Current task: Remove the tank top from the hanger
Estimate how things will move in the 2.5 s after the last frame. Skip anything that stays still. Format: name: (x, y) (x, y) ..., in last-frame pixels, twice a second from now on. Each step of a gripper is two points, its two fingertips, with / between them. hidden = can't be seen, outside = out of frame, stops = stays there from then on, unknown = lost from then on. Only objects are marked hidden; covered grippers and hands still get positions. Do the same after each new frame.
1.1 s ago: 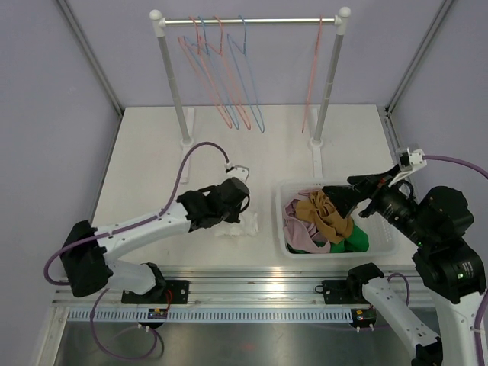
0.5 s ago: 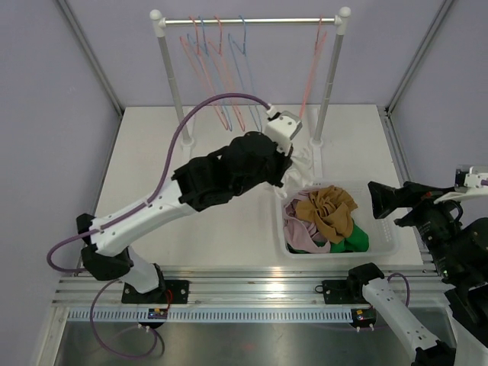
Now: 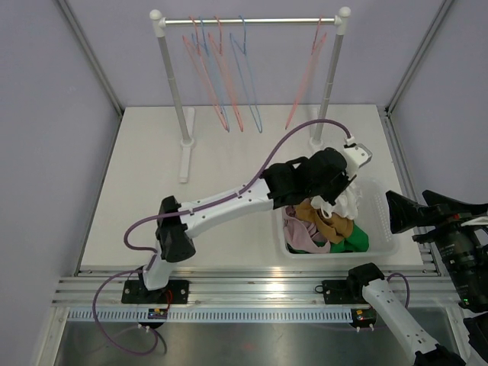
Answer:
white tank top: (338, 201) (344, 227) (342, 218) stops
robot's left gripper: (342, 188)/(342, 188) (336, 226)/(343, 233) (317, 169)/(343, 191) (199, 156)/(231, 161) (122, 188)/(155, 181) (120, 195)/(153, 189)
robot's right gripper: (391, 189)/(426, 189) (376, 193)/(410, 192) (377, 183)/(412, 184) (368, 191)/(403, 192) (369, 203)/(404, 206) (369, 204)/(404, 207)

